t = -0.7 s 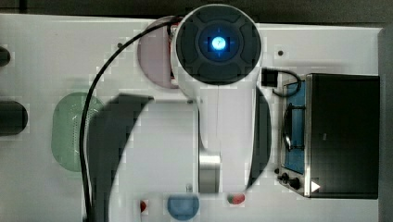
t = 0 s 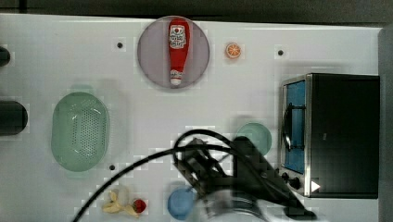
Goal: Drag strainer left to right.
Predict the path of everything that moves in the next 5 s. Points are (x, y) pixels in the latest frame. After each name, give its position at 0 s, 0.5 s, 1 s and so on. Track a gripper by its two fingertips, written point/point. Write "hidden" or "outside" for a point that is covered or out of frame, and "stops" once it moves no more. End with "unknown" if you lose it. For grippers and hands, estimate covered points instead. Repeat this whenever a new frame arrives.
green oval strainer: (80, 132) (80, 132) (80, 132) (80, 132) (83, 131) (93, 131) (106, 134) (125, 129) (152, 126) (180, 126) (202, 128)
gripper: (235, 192)/(201, 151) (150, 159)/(123, 128) (89, 166)/(73, 138) (78, 154)/(71, 126) (103, 146)/(102, 120) (114, 143)/(115, 118) (125, 151)/(125, 126) (143, 143)/(146, 118) (174, 138)/(176, 113) (198, 140)/(199, 115) (218, 140)/(220, 116)

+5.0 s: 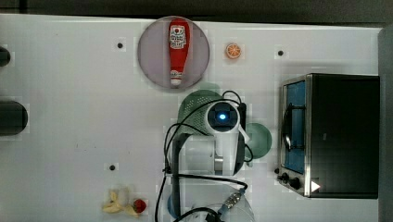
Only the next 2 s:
gripper: (220, 141)/(222, 117) (226, 145)/(221, 121) (226, 130)/(209, 104) (234, 152)/(210, 119) (236, 170)/(206, 134)

